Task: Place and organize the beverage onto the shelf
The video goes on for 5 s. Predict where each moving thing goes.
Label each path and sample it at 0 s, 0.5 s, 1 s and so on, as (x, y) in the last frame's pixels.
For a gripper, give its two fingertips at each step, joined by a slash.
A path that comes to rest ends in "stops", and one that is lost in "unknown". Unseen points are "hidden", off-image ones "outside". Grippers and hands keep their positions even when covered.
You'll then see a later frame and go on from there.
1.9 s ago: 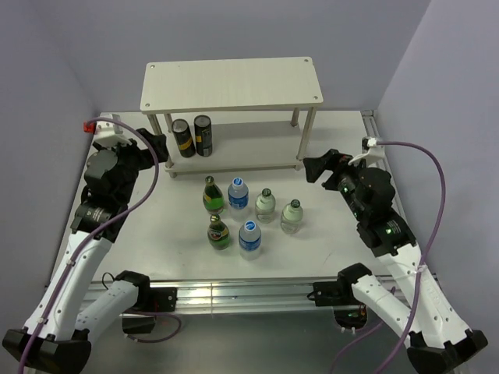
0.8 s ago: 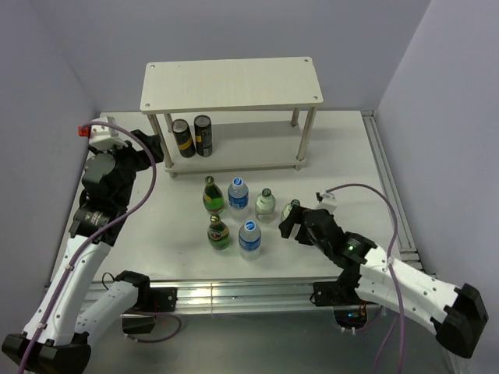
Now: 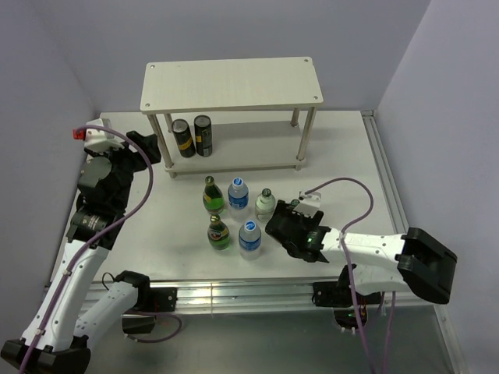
clear glass bottle with green cap: (292, 217) (292, 217) (295, 214) hidden hidden (298, 136) hidden hidden (292, 58) stops
robot's right gripper: (277, 214)/(303, 221) (280, 211)/(305, 219) (285, 211)/(304, 217) (288, 213)/(307, 220) (292, 205)/(312, 213) (280, 139)/(304, 146) (277, 71)/(302, 76) (282, 71)/(306, 75) (282, 69)/(305, 74) (278, 67)/(305, 73) (276, 80)/(305, 86)

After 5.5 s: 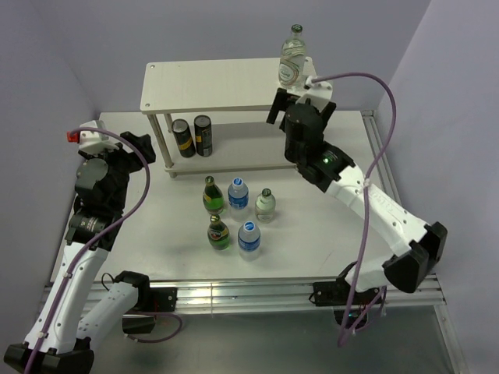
clear glass bottle with green cap: (265, 206) (265, 206) (266, 204) (270, 200) (271, 189) (272, 177) (272, 165) (264, 84) (263, 65) stops
robot's right gripper: (278, 103)/(310, 111) (264, 192)/(292, 192) (256, 206)/(282, 208) (258, 201)/(283, 205) (258, 197)/(282, 201) (262, 195)/(282, 197) (259, 165)/(281, 168) (242, 81)/(270, 84) (249, 75)/(273, 76) (251, 73)/(275, 74) (252, 69)/(276, 71)

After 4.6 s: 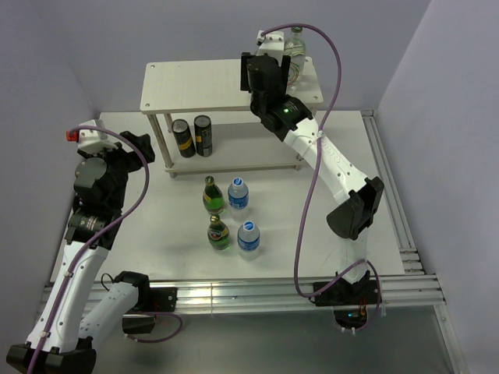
plastic water bottle with blue label: (249, 240) (249, 240) (249, 240) (249, 240) (249, 240) (249, 240) (249, 240) (252, 232) (257, 223) hidden hidden
robot's right gripper: (251, 72)/(275, 73) (252, 69)/(276, 71) (248, 74)/(276, 77) (250, 101)/(281, 104) (256, 191)/(286, 188) (253, 243)/(281, 236) (244, 255)/(271, 246) (235, 238)/(262, 231) (242, 221)/(260, 219) (272, 184)/(291, 187) (277, 149)/(294, 153)

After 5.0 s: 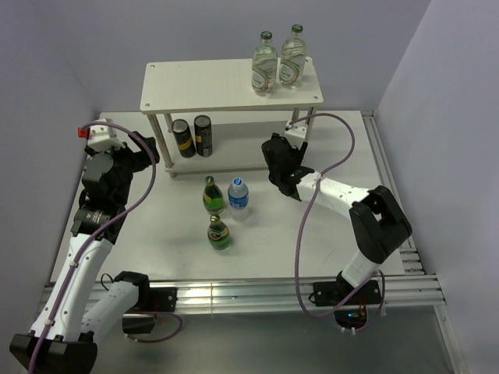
plastic water bottle with blue label: (239, 199) (239, 199) (239, 199) (239, 199) (239, 199) (239, 199) (239, 199) (239, 198) (243, 193) (251, 180) (265, 140)
robot's right gripper: (277, 148)/(294, 152) (276, 137)/(293, 142) (276, 130)/(292, 135) (272, 128)/(296, 136) (271, 135)/(296, 143) (254, 177)/(282, 178) (247, 205)/(274, 203) (228, 211)/(254, 205) (229, 193)/(249, 190) (240, 179)/(257, 177) (258, 134)/(275, 136)

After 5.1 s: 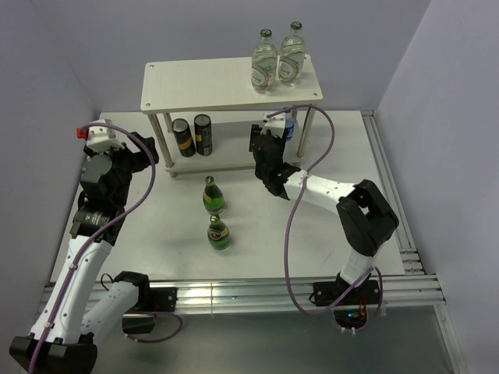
robot's left gripper: (124, 145)/(152, 138) (124, 145)/(152, 138) (125, 145)/(153, 138) (125, 145)/(153, 138) (125, 145)/(153, 138) (126, 145)/(153, 139) (172, 169)/(199, 170) (200, 219)/(227, 222) (203, 240)/(232, 240) (201, 241)/(228, 242) (203, 234)/(229, 233)
robot's right gripper: (258, 134)/(275, 136) (256, 136)/(272, 138) (255, 129)/(271, 132) (251, 124)/(275, 130) (247, 128)/(272, 134) (242, 156)/(268, 162) (241, 201)/(270, 204) (266, 208)/(295, 213) (274, 211)/(303, 217) (276, 212)/(304, 217) (272, 215)/(300, 219)

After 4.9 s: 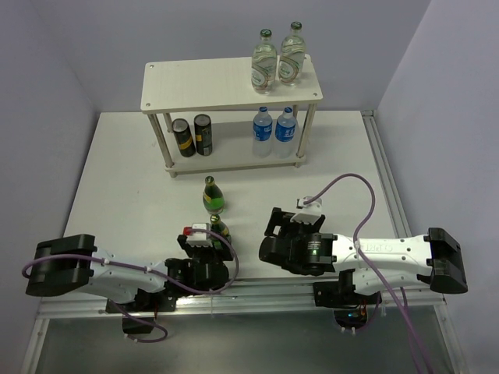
green glass bottle: (219, 233) (219, 231) (216, 224) (212, 219) (202, 186) (186, 128) (172, 75) (165, 64) (158, 59) (155, 62) (155, 62)
robot's left gripper: (203, 235)/(229, 235) (207, 227)/(232, 227) (208, 223)/(229, 222) (204, 224)/(226, 224) (201, 215)/(223, 216) (189, 170)/(214, 172) (166, 93)/(192, 92) (162, 80)/(186, 78) (152, 78)/(176, 76) (149, 81)/(176, 78) (143, 81)/(174, 77)

